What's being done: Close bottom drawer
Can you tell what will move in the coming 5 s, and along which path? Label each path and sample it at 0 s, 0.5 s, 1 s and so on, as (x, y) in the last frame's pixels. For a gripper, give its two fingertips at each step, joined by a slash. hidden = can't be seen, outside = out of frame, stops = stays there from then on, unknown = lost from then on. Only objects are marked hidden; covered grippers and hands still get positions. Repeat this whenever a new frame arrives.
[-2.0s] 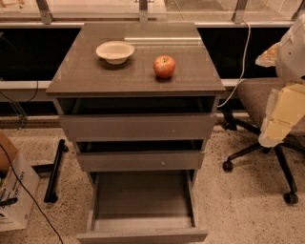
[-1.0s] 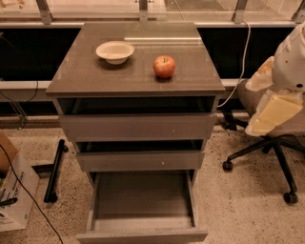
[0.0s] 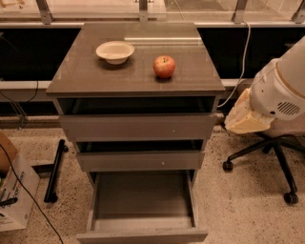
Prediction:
robot gripper with yellow fingers: (229, 128)/(226, 122) (224, 134)/(222, 127) (215, 146)/(213, 140) (207, 156)/(205, 151) (205, 156)/(203, 151) (197, 164)/(195, 160) (193, 173)/(191, 168) (188, 180)/(187, 175) (187, 195)/(186, 191) (186, 211)/(185, 207) (185, 219)/(183, 215)

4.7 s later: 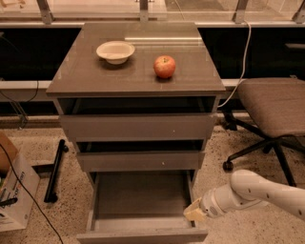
grey wooden drawer: (142, 206) (142, 206) (142, 206) (142, 206) (142, 206) (142, 206) (142, 204) (142, 202) (142, 196) (142, 191) (142, 188)
robot gripper with yellow fingers: (186, 216)/(184, 212) (184, 221)/(182, 217) (182, 226)/(180, 222) (180, 232)/(178, 228) (179, 239)/(177, 235) (176, 242)/(174, 239) (175, 242)/(173, 239) (174, 242)/(173, 238) (173, 239)/(172, 235) (171, 228)/(169, 224) (169, 220)/(168, 216)

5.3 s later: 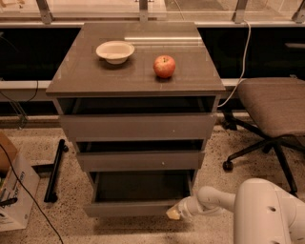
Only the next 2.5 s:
grey wooden drawer: (142, 187) (142, 183) (142, 178) (142, 174) (142, 172) (142, 171)
robot gripper with yellow fingers: (169, 216)/(167, 213) (168, 211)/(166, 208) (168, 210)/(166, 206) (168, 201)/(166, 198) stops

